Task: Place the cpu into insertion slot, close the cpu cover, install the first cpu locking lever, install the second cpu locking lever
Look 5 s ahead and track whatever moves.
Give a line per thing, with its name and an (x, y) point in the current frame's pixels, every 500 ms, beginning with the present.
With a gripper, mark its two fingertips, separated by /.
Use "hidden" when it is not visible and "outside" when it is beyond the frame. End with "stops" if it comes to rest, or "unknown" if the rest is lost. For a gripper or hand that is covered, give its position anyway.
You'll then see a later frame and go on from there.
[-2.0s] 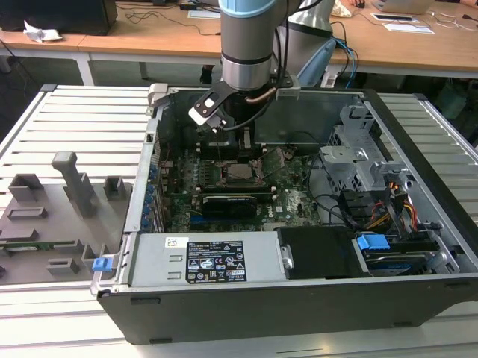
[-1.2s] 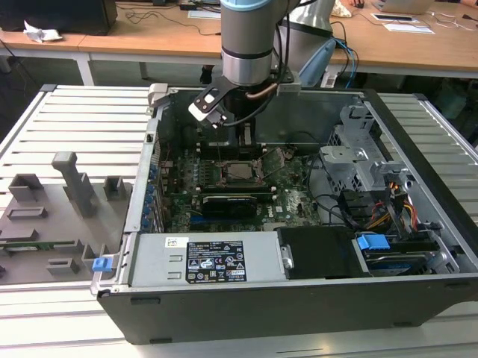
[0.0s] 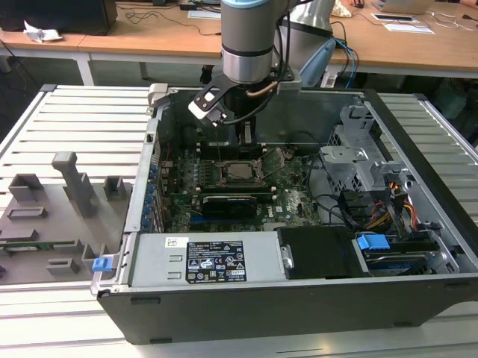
gripper: (244, 159)/(244, 158) (245, 157)/(244, 157) (245, 156)/(245, 156) (245, 155)/(245, 155) (245, 154)/(245, 154) (246, 153)/(246, 153) (250, 153)/(250, 153) (252, 150)/(252, 150) (252, 148)/(252, 148) (255, 148)/(255, 148) (256, 148)/(256, 148)

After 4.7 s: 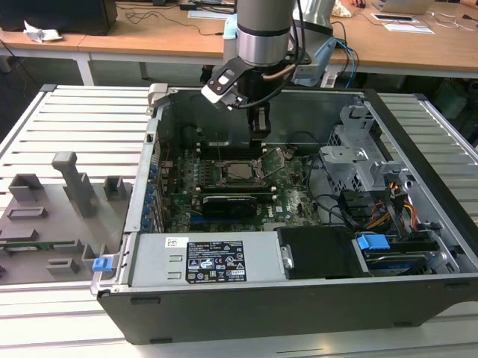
gripper: (256, 148)/(256, 148) (257, 148)/(257, 148) (259, 148)/(259, 148) (261, 148)/(261, 148) (263, 148)/(263, 148) (265, 148)/(265, 148) (266, 148)/(266, 147) (270, 148)/(270, 147) (275, 148)/(275, 147) (277, 148)/(277, 147) (282, 147)/(282, 147)

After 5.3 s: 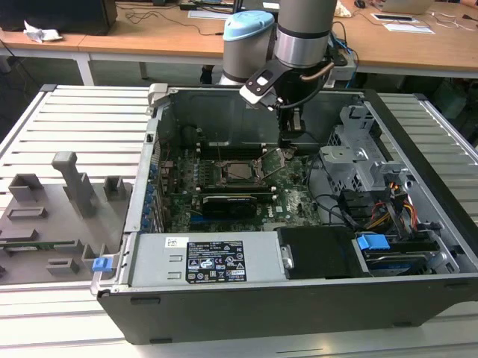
gripper: (284, 147)/(284, 147) (287, 147)/(287, 147) (290, 147)/(290, 147) (290, 148)/(290, 148) (290, 149)/(290, 149) (290, 151)/(289, 151) (293, 153)/(293, 153) (293, 155)/(293, 155) (292, 157)/(292, 157) stops

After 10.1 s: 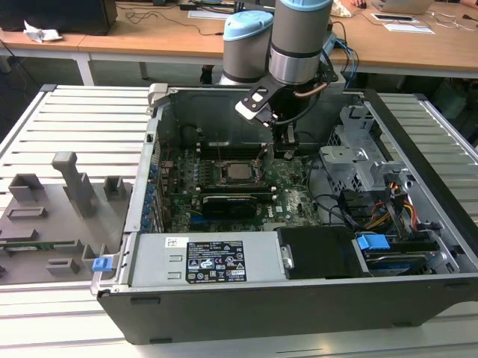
metal CPU socket cover: (264, 159) (263, 159) (262, 159) (261, 159) (260, 158) (259, 158) (258, 158) (257, 158) (256, 158) stops
gripper: (278, 158)/(278, 157) (277, 158)/(277, 157) (276, 158)/(276, 158) (275, 158)/(275, 158) (272, 158)/(272, 158) (271, 158)/(271, 158) (269, 158)/(269, 158) (268, 158)/(268, 158) (266, 158)/(266, 158) stops

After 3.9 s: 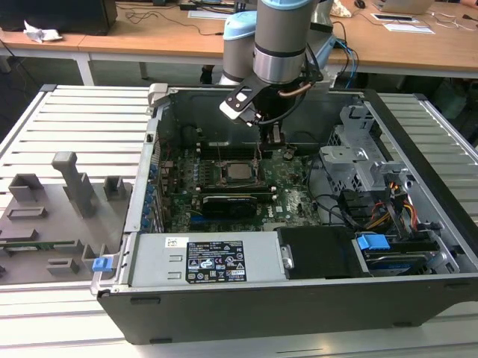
metal CPU socket cover: (256, 158) (254, 159) (253, 160) (251, 160) (249, 161) (247, 164) (244, 167) (241, 169) stops
gripper: (266, 158)/(266, 158) (265, 158)/(265, 158) (263, 158)/(263, 158) (261, 160)/(261, 160) (251, 163)/(251, 162) (245, 167)/(245, 167) (239, 168)/(239, 168) (236, 169)/(235, 169) stops

